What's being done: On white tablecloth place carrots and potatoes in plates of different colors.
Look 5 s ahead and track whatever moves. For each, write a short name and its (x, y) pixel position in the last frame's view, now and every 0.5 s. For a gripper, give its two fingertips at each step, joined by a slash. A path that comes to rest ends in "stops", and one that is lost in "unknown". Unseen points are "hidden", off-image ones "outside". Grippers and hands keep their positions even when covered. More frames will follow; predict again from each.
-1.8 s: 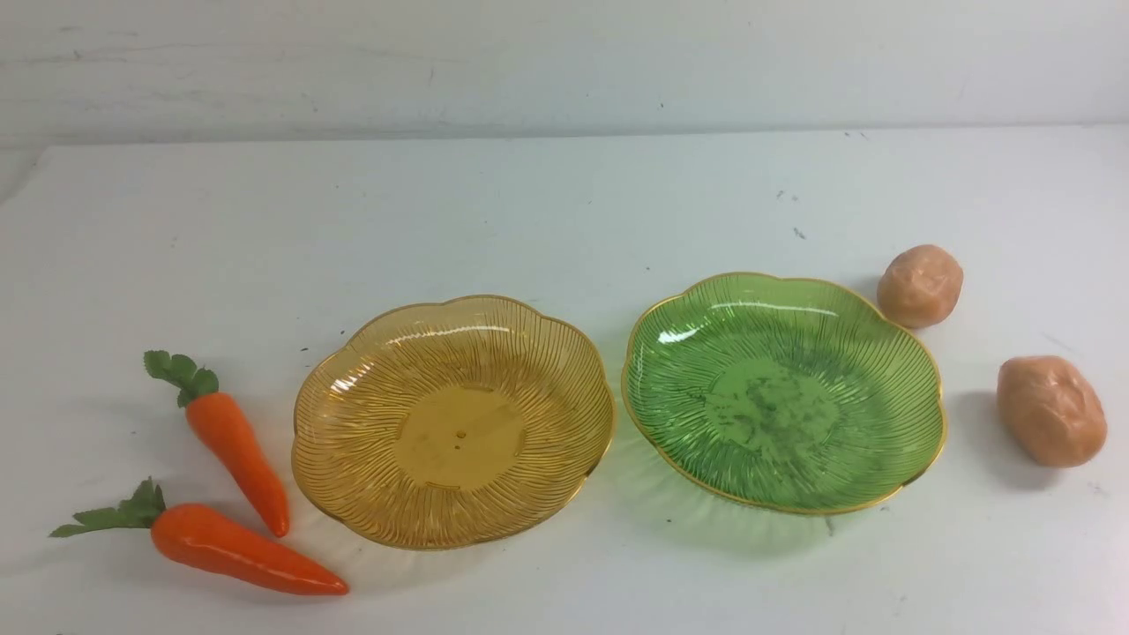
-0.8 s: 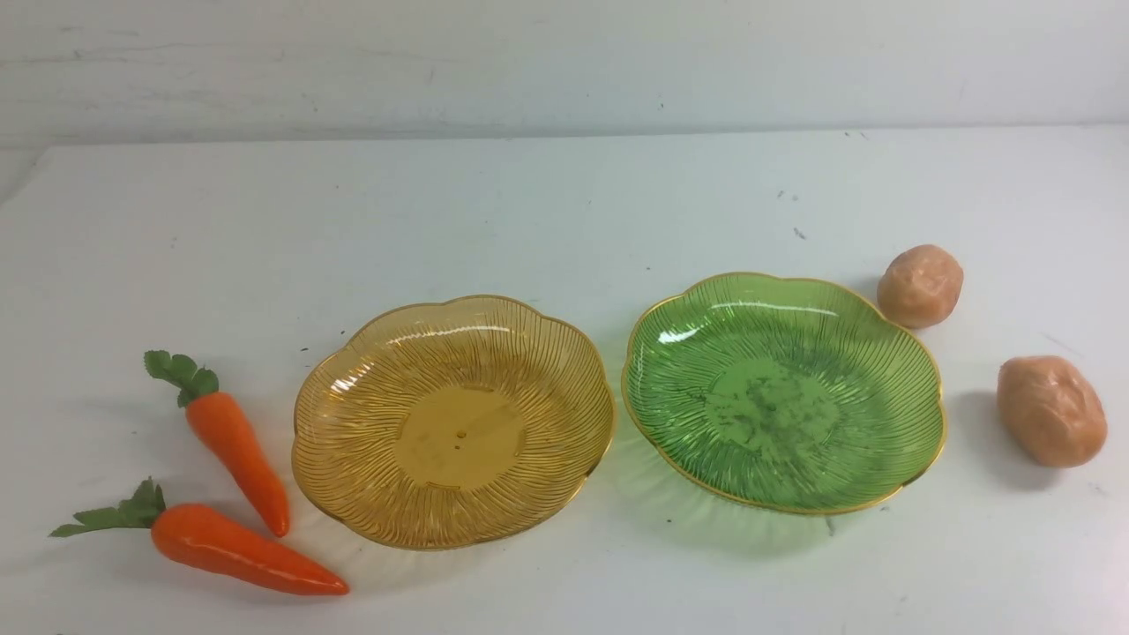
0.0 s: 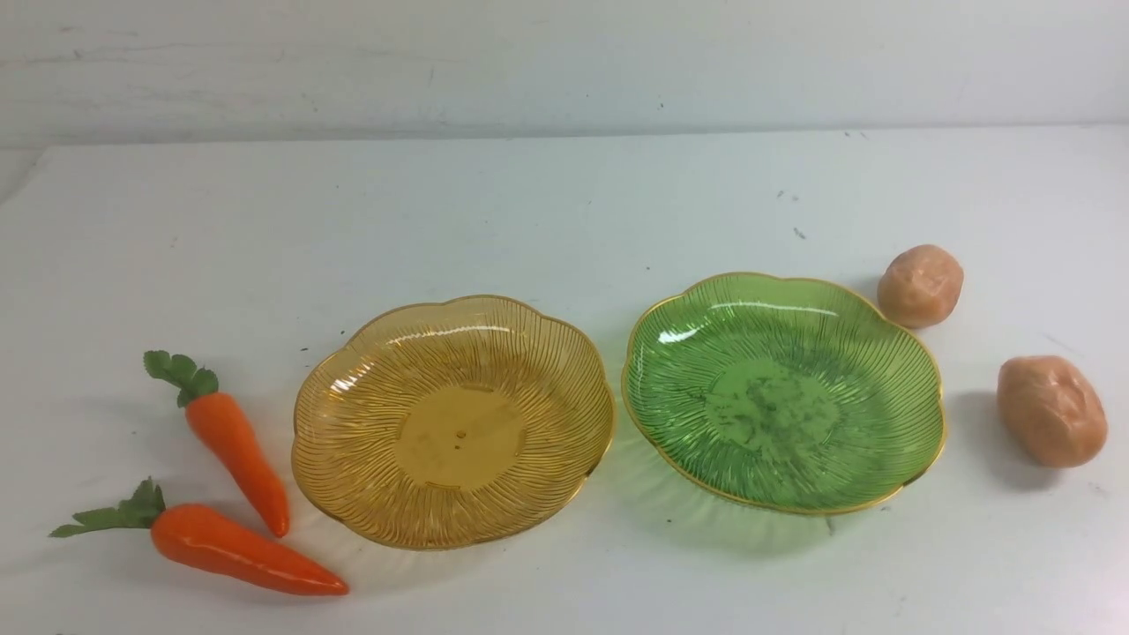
brown potato: (1051, 411) (1056, 410) (1060, 410) (1058, 407) (1108, 297) (926, 319) (849, 344) (814, 359) (823, 364) stops
brown potato: (919, 286) (919, 286) (919, 286) (919, 286) (919, 286) hidden hidden (919, 286) (919, 286) (923, 288) (954, 242)
robot's right gripper: outside outside (1068, 373)/outside (1030, 437)/outside (1099, 370)/outside (901, 340)/(979, 333) (825, 386)/(915, 363) (954, 234)/(969, 234) (901, 229)/(962, 245) (882, 306)/(965, 333) (920, 264)/(994, 275)

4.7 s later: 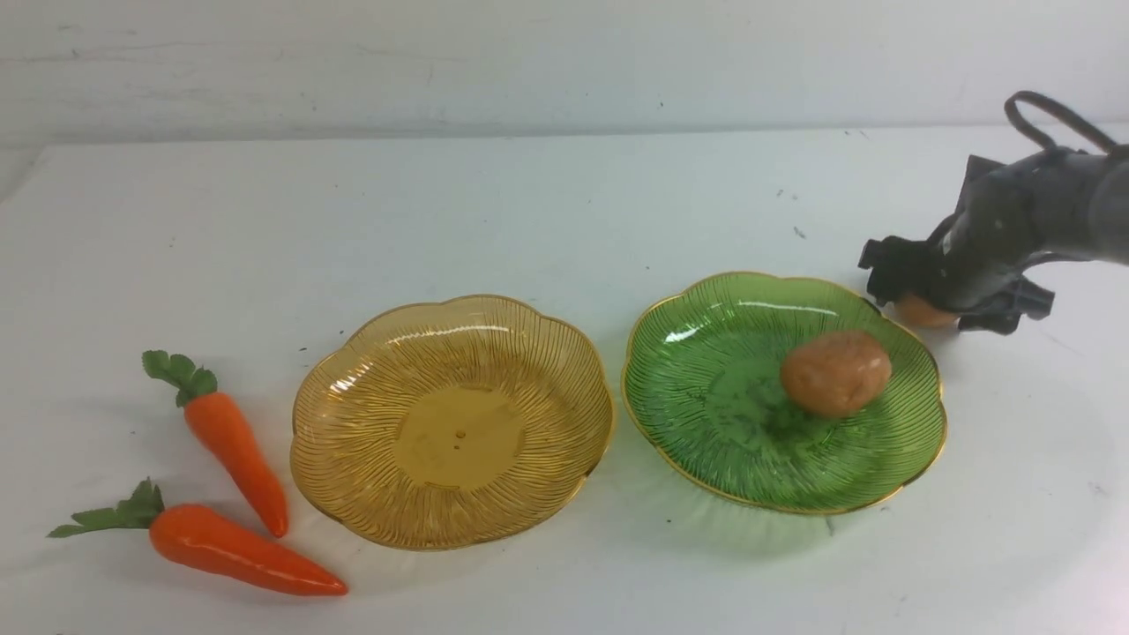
brown potato: (926, 289) (972, 210) (801, 326) (718, 436) (752, 419) stops
robot's left gripper: outside outside outside outside outside outside outside (194, 503)/(194, 503) (134, 435)/(192, 422) (167, 423)/(236, 403) (169, 433)/(218, 410)
robot's right gripper: (889, 309)/(961, 331) (931, 243)/(1009, 252) (767, 359)/(836, 349) (751, 388)/(837, 368) (869, 288)/(897, 281) outside outside outside outside stops

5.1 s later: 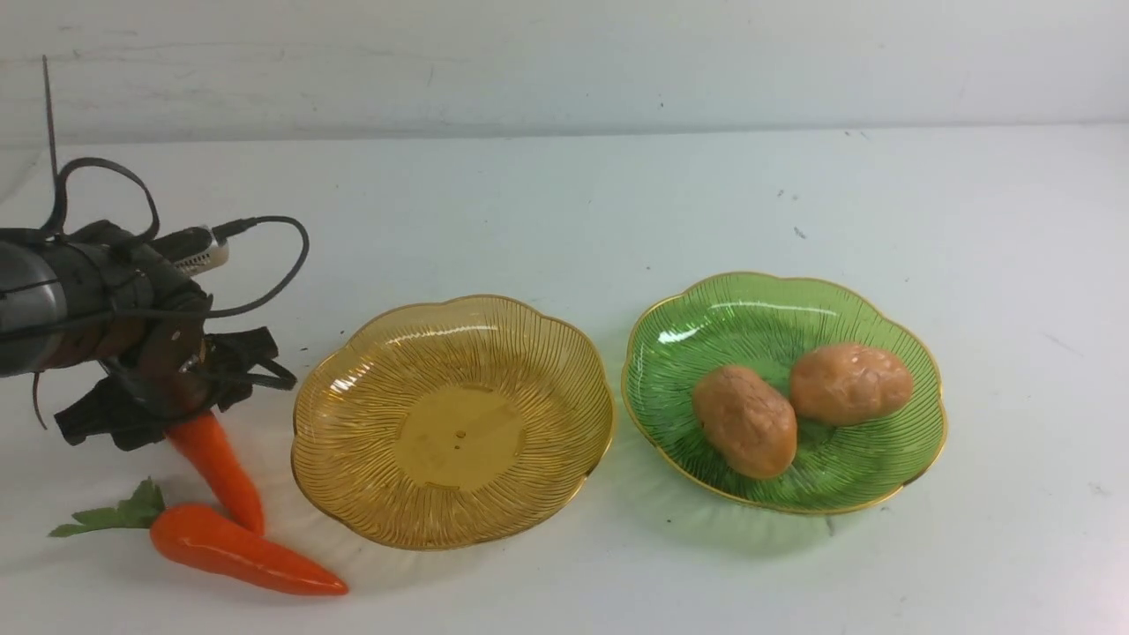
orange carrot with green leaves: (203, 443) (193, 407) (334, 337) (477, 387) (484, 415) (486, 415) (483, 415) (483, 415) (483, 415) (483, 415) (505, 411)
orange carrot with green leaves: (212, 542) (206, 549) (206, 547) (202, 551) (204, 549) (206, 545) (207, 546) (209, 548) (285, 505) (411, 430) (436, 422)
robot's left gripper: (171, 435)/(217, 415) (168, 401)/(202, 388) (392, 293)/(424, 284) (458, 342)/(520, 317) (110, 375)/(110, 375) (115, 560)/(136, 545) (110, 581)/(186, 521) (197, 549)/(254, 496) (109, 381)/(157, 365) (392, 332)/(442, 319) (376, 283)/(403, 274)

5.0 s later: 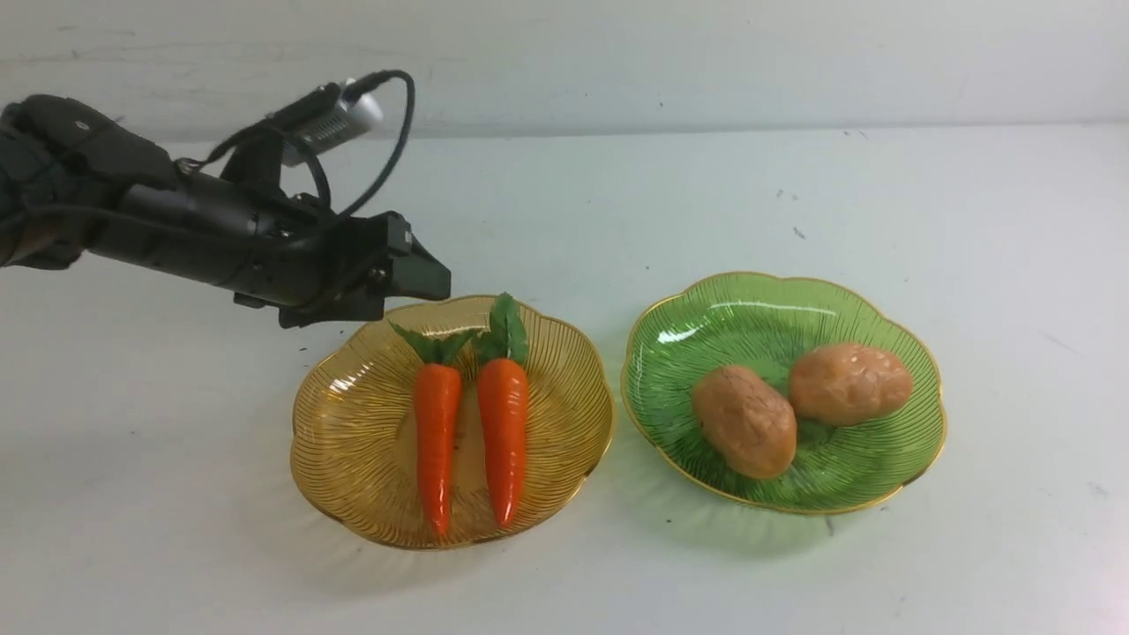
robot's left gripper: (379, 286)/(412, 274) (371, 295)/(371, 295) (369, 296)/(369, 296) (344, 313)/(344, 313) (185, 317)/(185, 317) outside outside outside outside outside outside

